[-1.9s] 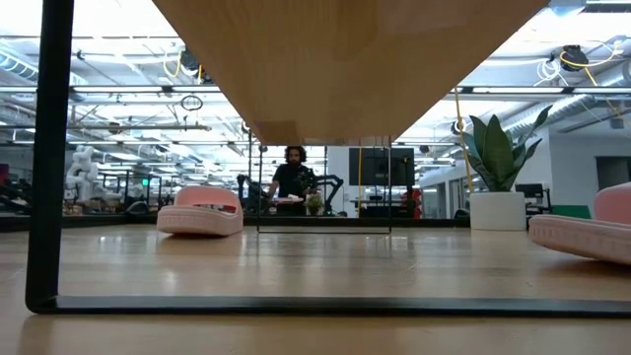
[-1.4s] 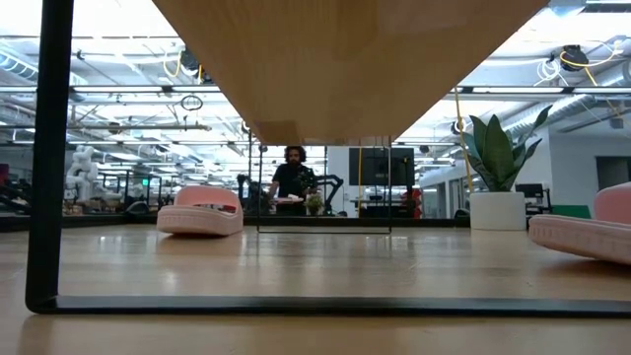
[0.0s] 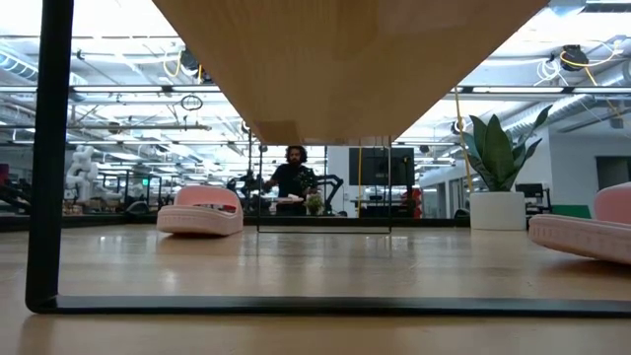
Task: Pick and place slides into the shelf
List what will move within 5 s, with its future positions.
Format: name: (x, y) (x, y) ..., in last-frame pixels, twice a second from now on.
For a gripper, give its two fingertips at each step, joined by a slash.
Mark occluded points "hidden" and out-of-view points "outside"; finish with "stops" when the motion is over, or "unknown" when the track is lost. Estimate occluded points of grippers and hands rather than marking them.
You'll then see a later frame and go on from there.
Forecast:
robot's right gripper: outside outside outside outside outside (302, 0)/(302, 0) (300, 15)/(300, 15) (301, 9)/(301, 9) (300, 17)/(300, 17) (305, 27)/(305, 27) (313, 25)/(313, 25)

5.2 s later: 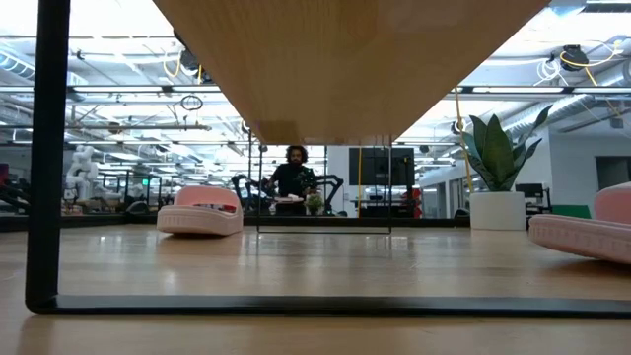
robot's left gripper: outside outside outside outside outside outside outside outside (166, 75)/(170, 76) (187, 130)/(191, 132) (202, 126)/(206, 122)
robot's right gripper: (317, 30)/(316, 30) (322, 31)/(314, 30) (327, 32)/(310, 30) (324, 29)/(304, 28) (324, 27)/(304, 27) (339, 4)/(317, 5) outside outside outside outside outside

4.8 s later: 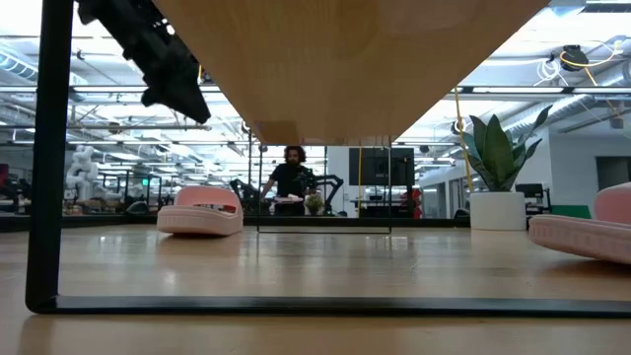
robot's left gripper: (203, 119)/(207, 116) (203, 156)/(206, 151) (203, 183)/(207, 178) (207, 193)/(210, 188) (207, 195)/(210, 190) (203, 195)/(206, 189) (204, 193)/(207, 188) (202, 201)/(205, 195) (205, 204)/(207, 197) (202, 197)/(204, 189) (197, 191)/(199, 182)

